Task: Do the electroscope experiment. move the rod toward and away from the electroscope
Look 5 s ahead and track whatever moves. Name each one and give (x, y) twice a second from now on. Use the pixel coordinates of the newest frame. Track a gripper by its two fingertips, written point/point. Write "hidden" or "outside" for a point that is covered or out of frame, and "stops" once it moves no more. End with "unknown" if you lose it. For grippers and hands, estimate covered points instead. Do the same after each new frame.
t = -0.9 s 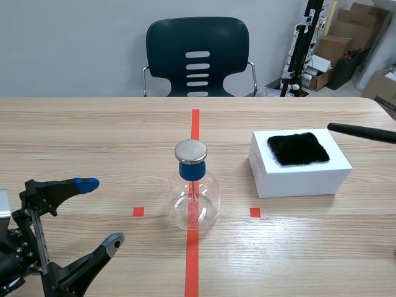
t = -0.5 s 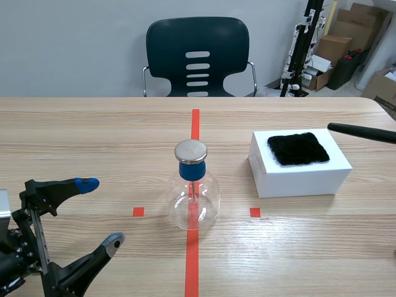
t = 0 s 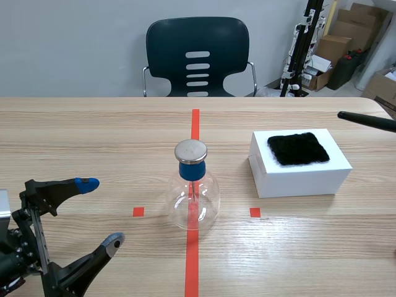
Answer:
black rod: (369, 121) (370, 53) (348, 42) (311, 73) (286, 93) (275, 104) (282, 97) (326, 42) (365, 52) (373, 79) (371, 79)
right gripper: outside outside outside outside (338, 61)/(343, 79) (337, 64)/(341, 82) (348, 59)/(353, 77) outside outside outside outside

